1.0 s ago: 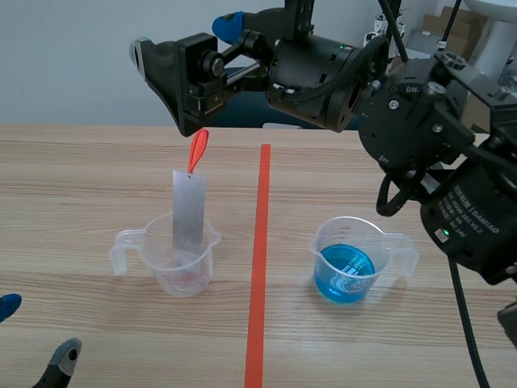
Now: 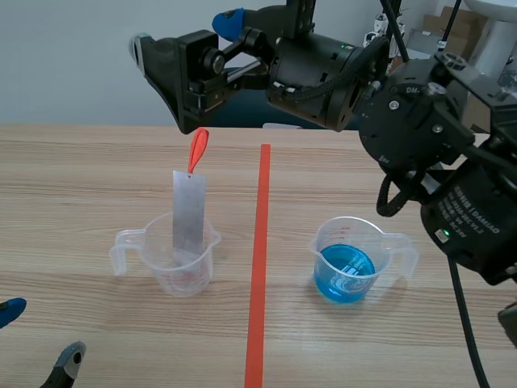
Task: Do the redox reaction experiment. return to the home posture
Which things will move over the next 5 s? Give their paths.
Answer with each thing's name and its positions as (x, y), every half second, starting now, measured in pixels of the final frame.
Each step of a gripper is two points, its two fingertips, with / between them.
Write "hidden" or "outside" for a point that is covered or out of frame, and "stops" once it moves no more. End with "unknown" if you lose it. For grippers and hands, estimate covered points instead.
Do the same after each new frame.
robot's left gripper: (20, 311)/(70, 346) (18, 296)/(68, 331) (48, 238)/(102, 286) (70, 209)/(132, 260) (88, 217)/(146, 274) (88, 223)/(143, 284) (79, 218)/(131, 283) (79, 211)/(132, 275) stops
robot's right gripper: (147, 41)/(222, 23) (227, 73)/(287, 39) (335, 101)/(400, 64) (382, 187)/(445, 131) (428, 229)/(491, 158) (398, 213)/(466, 134) (361, 231)/(433, 151) (357, 235)/(436, 149) (351, 236)/(432, 154) (387, 205)/(478, 136) (392, 204)/(484, 140)

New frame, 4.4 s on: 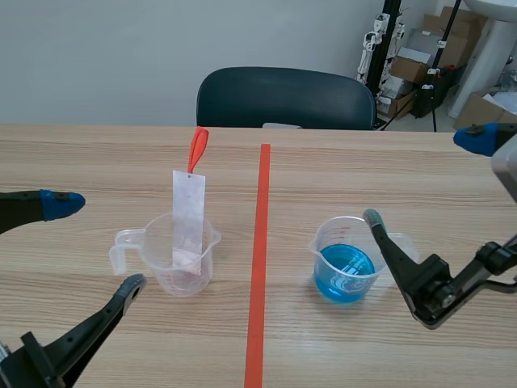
robot's right gripper: (382, 211)/(470, 140) (393, 204)/(485, 140) (382, 210)/(467, 144) (366, 219)/(446, 148) (362, 225)/(440, 152) stops

